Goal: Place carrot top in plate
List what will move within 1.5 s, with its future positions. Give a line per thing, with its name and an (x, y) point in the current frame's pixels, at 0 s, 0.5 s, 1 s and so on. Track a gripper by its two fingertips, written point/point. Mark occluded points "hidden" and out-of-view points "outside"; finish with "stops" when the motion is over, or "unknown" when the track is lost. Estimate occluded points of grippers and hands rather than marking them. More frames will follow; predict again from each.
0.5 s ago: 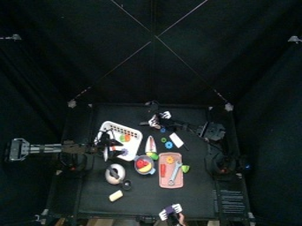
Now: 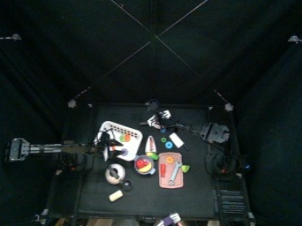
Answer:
robot's right gripper: (150, 121)/(157, 117) (152, 141)/(158, 136) (163, 161)/(169, 155) (167, 169)/(172, 163)

